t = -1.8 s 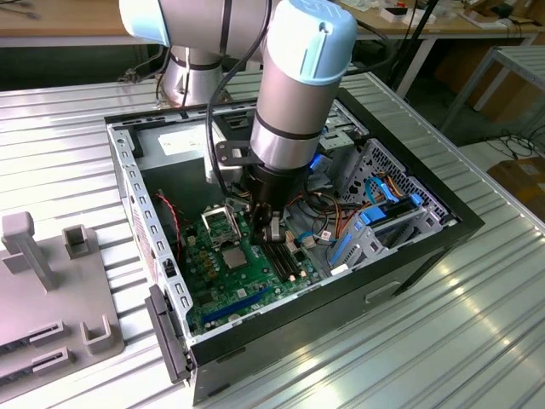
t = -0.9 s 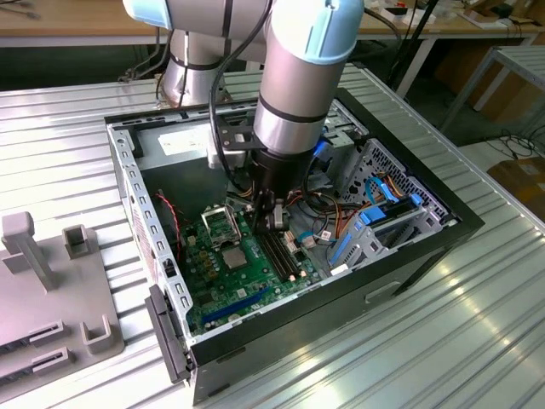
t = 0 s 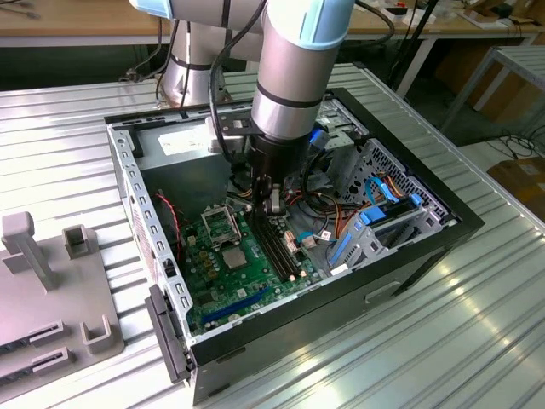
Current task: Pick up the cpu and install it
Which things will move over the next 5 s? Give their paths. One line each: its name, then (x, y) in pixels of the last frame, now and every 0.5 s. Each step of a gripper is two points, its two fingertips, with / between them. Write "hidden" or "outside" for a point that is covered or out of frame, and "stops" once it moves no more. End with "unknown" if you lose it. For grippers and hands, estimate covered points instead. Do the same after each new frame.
gripper: (257, 221)/(258, 221) (256, 214)/(256, 214) (255, 210)/(255, 210) (254, 207)/(254, 207) (250, 199)/(250, 200) (249, 194)/(249, 195) (249, 194)/(249, 195) (249, 194)/(249, 195) (249, 194)/(249, 195) (247, 192)/(247, 192) (246, 197)/(246, 197)

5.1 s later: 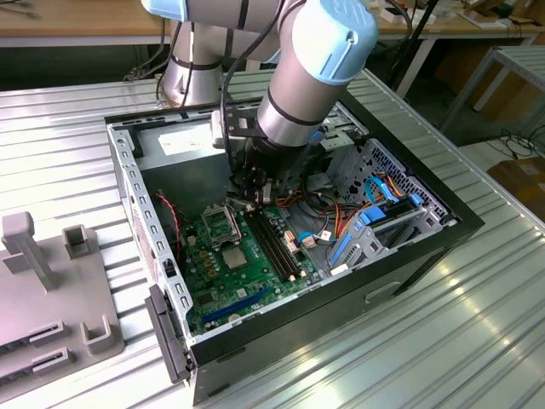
gripper: (245, 197)/(245, 198) (244, 199)/(244, 199) (243, 198)/(243, 199) (243, 199)/(244, 199) (243, 200)/(243, 200) (243, 202)/(243, 202) (242, 205)/(242, 205) stops

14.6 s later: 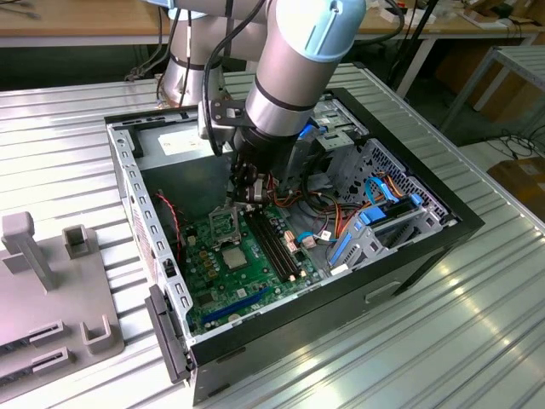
gripper: (239, 199)/(239, 200) (239, 200)/(239, 201) (239, 202)/(239, 202) (240, 202)/(240, 203) (240, 203)/(240, 204) (240, 204)/(240, 204) (241, 205)/(241, 205) (241, 206)/(241, 206) (242, 207)/(242, 207) stops

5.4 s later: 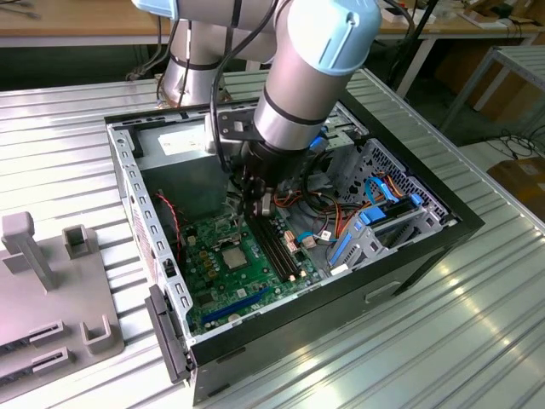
metal CPU socket cover: (226, 231) (226, 232) (230, 245) (233, 257) stops
gripper: (245, 212)/(245, 212) (247, 216)/(247, 216) (247, 217)/(247, 217) (248, 218)/(248, 218) (248, 218)/(248, 219) (248, 218)/(248, 219) (251, 217)/(252, 218) (258, 215)/(258, 216) (261, 214)/(261, 215) (261, 209)/(261, 209) (256, 203)/(256, 203)

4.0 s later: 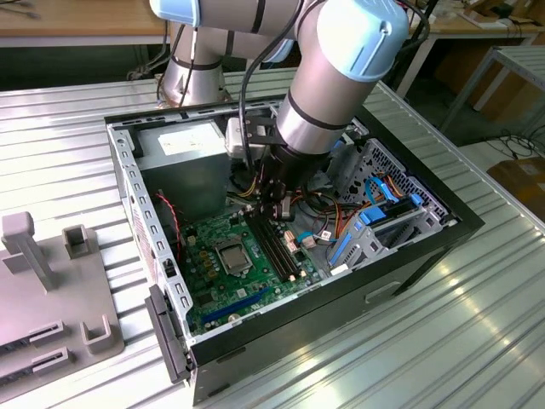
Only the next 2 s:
gripper: (261, 214)/(261, 215) (261, 209)/(261, 209) (256, 203)/(256, 203) (249, 204)/(249, 204) (246, 206)/(246, 206)

